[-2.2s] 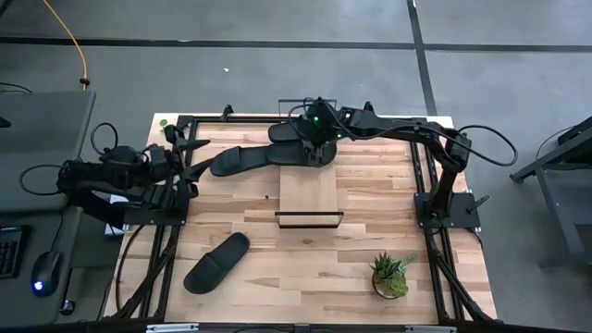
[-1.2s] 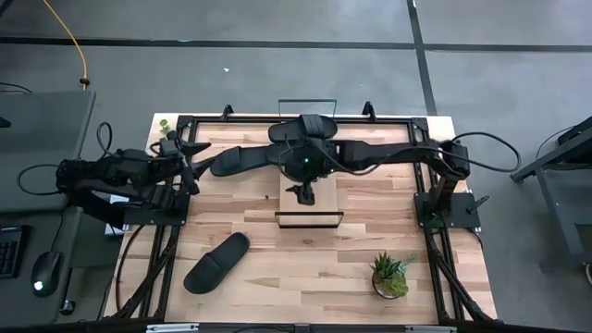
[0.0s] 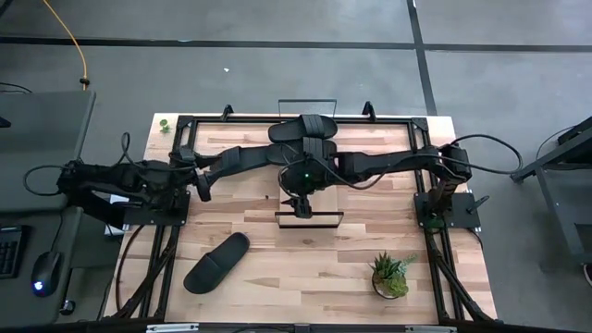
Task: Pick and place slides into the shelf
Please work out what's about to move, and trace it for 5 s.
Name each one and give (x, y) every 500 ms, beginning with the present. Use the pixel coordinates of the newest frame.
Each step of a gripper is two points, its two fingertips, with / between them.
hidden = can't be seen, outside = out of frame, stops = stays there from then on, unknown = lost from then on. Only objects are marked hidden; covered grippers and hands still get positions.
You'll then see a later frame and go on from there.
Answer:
black slide sandal: (245, 159) (245, 159) (245, 159) (245, 159) (245, 159) (246, 159) (247, 158) (247, 158) (246, 157) (239, 153) (231, 147)
robot's left gripper: (222, 158)/(228, 168) (228, 155)/(234, 163) (225, 153)/(232, 158) (217, 157)/(224, 160) (221, 159)/(228, 162) (225, 158)/(231, 161) (228, 157)/(232, 159) (229, 156)/(229, 157) (229, 156)/(229, 156) (228, 155)/(228, 155) (220, 149)/(220, 149)
robot's right gripper: (281, 203)/(280, 187) (283, 209)/(282, 192) (284, 210)/(282, 193) (284, 210)/(282, 193) (283, 210)/(282, 193) (282, 209)/(281, 193) (282, 209)/(280, 193) (282, 209)/(280, 193) (286, 201)/(286, 185) (288, 196)/(289, 180) (290, 196)/(291, 180)

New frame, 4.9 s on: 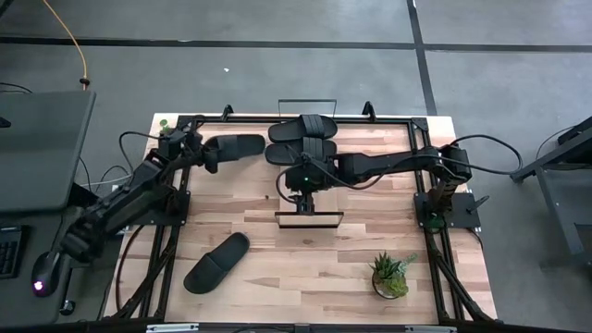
black slide sandal: (231, 148) (228, 142) (231, 143) (236, 145) (245, 150) (259, 157) (276, 165) (294, 173) (298, 175) stops
robot's left gripper: (223, 150)/(223, 150) (215, 145)/(215, 145) (216, 149)/(216, 149) (217, 151)/(217, 151) (225, 156)/(225, 156) (240, 160)/(240, 160) (259, 166)/(259, 166) (275, 175)/(275, 175) (285, 179)/(285, 179) stops
robot's right gripper: (289, 197)/(290, 181) (291, 194)/(292, 178) (294, 189)/(296, 173) (303, 177)/(307, 161) (305, 168)/(309, 152) (334, 159)/(340, 145) stops

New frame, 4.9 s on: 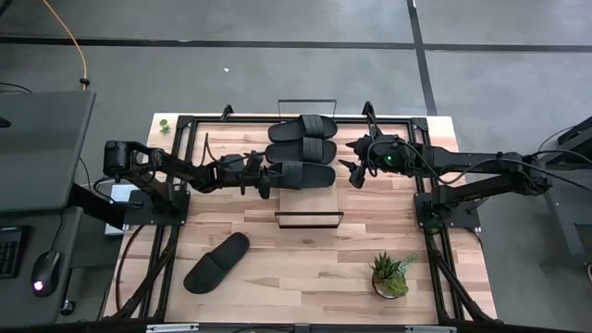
robot's left gripper: (286, 177)/(286, 177) (285, 174)/(286, 176) (283, 171)/(287, 177) (283, 169)/(287, 178) (284, 168)/(289, 178) (285, 174)/(289, 183) (288, 177)/(292, 185) (284, 170)/(289, 180) (284, 170)/(289, 180) stops

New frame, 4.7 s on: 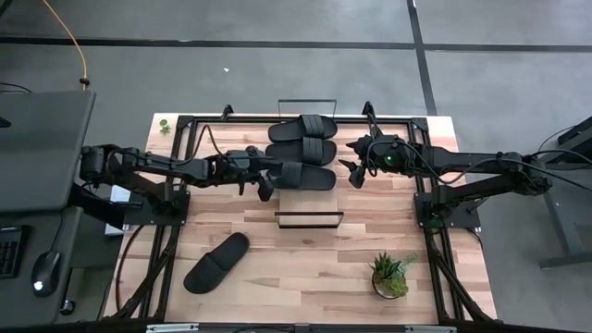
robot's left gripper: (279, 165)/(284, 176) (284, 168)/(289, 179) (288, 171)/(293, 182) (295, 172)/(300, 183) (281, 163)/(287, 175) (272, 159)/(279, 171) (261, 182)/(263, 196) (252, 203)/(251, 217) (243, 224)/(240, 238) (236, 242)/(234, 256) (221, 257)/(218, 270)
robot's right gripper: (338, 159)/(346, 145) (338, 159)/(345, 145) (338, 159)/(345, 145) (339, 160)/(346, 146) (340, 160)/(347, 147) (338, 163)/(344, 149) (337, 166)/(343, 152) (336, 167)/(342, 153) (336, 167)/(342, 153) (335, 182)/(338, 168) (332, 189)/(334, 175)

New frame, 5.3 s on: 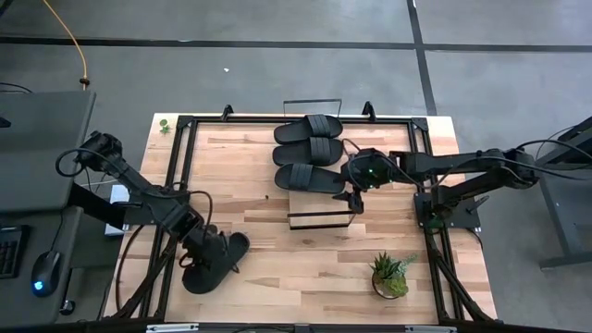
black slide sandal: (216, 263) (216, 263) (214, 264) (211, 267) (210, 258) (210, 246) (216, 233) (240, 211) (258, 210) (270, 211) (273, 213)
robot's left gripper: (211, 263)/(207, 277) (215, 258)/(212, 272) (211, 265)/(208, 278) (208, 274)/(208, 275) (207, 273)/(207, 274) (206, 261)/(206, 261) (212, 249)/(211, 249) (234, 228)/(233, 228) (251, 229)/(251, 229) (263, 229)/(263, 229) (265, 230)/(265, 230)
robot's right gripper: (332, 197)/(333, 182) (330, 201)/(330, 186) (330, 201)/(330, 186) (330, 201)/(330, 186) (330, 200)/(331, 185) (322, 193)/(324, 179) (316, 191)/(317, 177) (303, 189)/(305, 176) (298, 191)/(300, 177) (298, 194)/(299, 180) (297, 197)/(298, 182)

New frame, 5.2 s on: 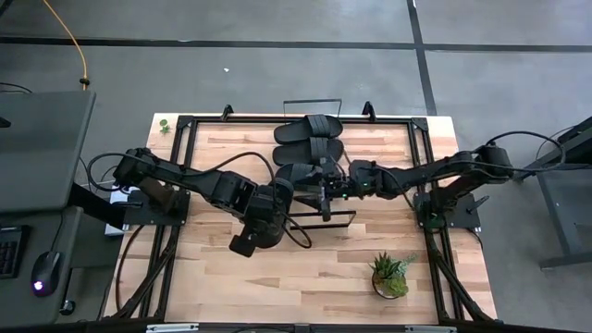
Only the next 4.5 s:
black slide sandal: (273, 214) (272, 213) (271, 214) (273, 205) (273, 190) (281, 172) (296, 166) (313, 171) (326, 174) (323, 177)
robot's left gripper: (266, 230)/(266, 230) (263, 230)/(263, 230) (262, 230)/(262, 230) (257, 224)/(256, 230) (249, 197)/(246, 213) (254, 172)/(255, 190) (257, 170)/(262, 186) (257, 177)/(261, 191) (260, 175)/(264, 191) (266, 189)/(268, 206)
robot's right gripper: (294, 197)/(295, 183) (274, 206)/(274, 191) (276, 203)/(276, 198) (276, 198)/(276, 196) (277, 186)/(277, 184) (282, 158)/(283, 156) (323, 149)/(323, 147) (347, 161)/(347, 160) (345, 169)/(346, 168) (341, 168)/(341, 166)

